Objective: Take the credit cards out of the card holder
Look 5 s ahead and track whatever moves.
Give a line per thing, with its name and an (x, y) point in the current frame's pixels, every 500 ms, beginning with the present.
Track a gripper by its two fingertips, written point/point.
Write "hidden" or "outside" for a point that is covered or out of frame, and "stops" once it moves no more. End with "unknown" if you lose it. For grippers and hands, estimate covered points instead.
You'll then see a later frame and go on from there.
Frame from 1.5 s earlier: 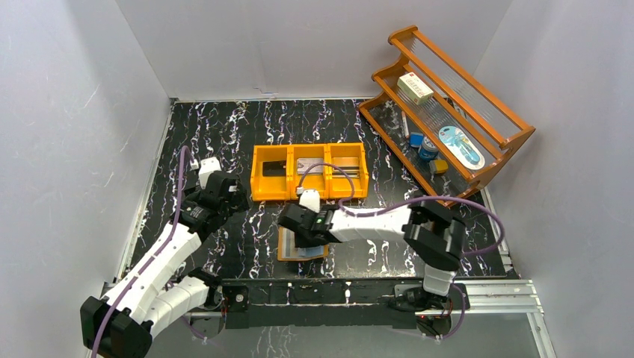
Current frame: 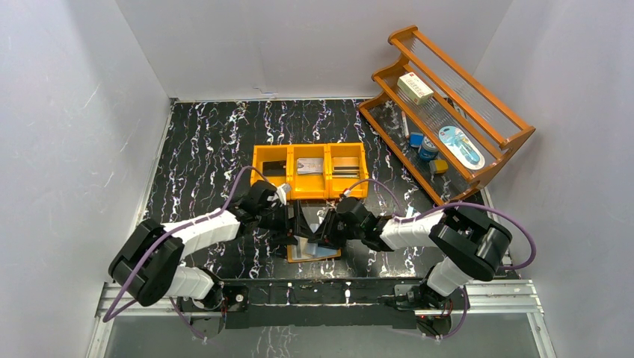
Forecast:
left gripper: (300, 240)/(312, 235) (301, 240)/(313, 235) (304, 241)/(317, 237) (306, 240)/(319, 236) (310, 237)/(323, 232) (318, 239)/(334, 236) (326, 237)/(340, 234) (317, 228)/(335, 227) (301, 223)/(310, 219) (290, 230)/(298, 226) (271, 229)/(279, 222)
right gripper: (316, 244)/(311, 238) (316, 244)/(309, 239) (321, 245)/(315, 238) (327, 246)/(319, 238) (335, 242)/(324, 232) (343, 231)/(331, 221) (350, 230)/(339, 221) (349, 234)/(339, 225) (331, 233)/(320, 227) (322, 238)/(306, 234) (313, 244)/(299, 240)

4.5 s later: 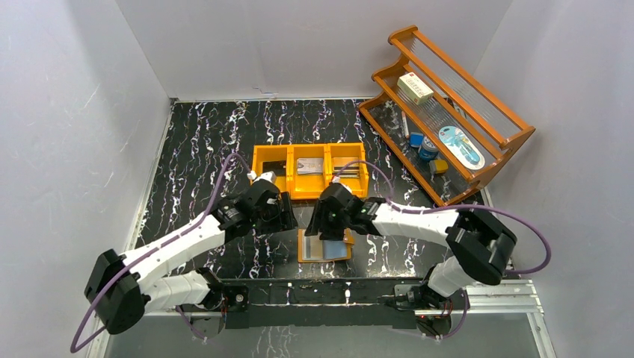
left gripper: (289, 230)/(297, 226) (269, 229)/(278, 222) (265, 228)/(274, 221) (268, 230)/(277, 222) (271, 230)/(279, 222) (271, 229)/(279, 222) (270, 229)/(278, 222) stops
right gripper: (321, 238)/(305, 234) (312, 244)/(299, 241) (314, 245)/(300, 243) (316, 246)/(301, 245) (316, 247)/(300, 246) (315, 247)/(299, 246) (314, 247)/(298, 246) (313, 247)/(297, 246) (312, 246)/(295, 246) stops

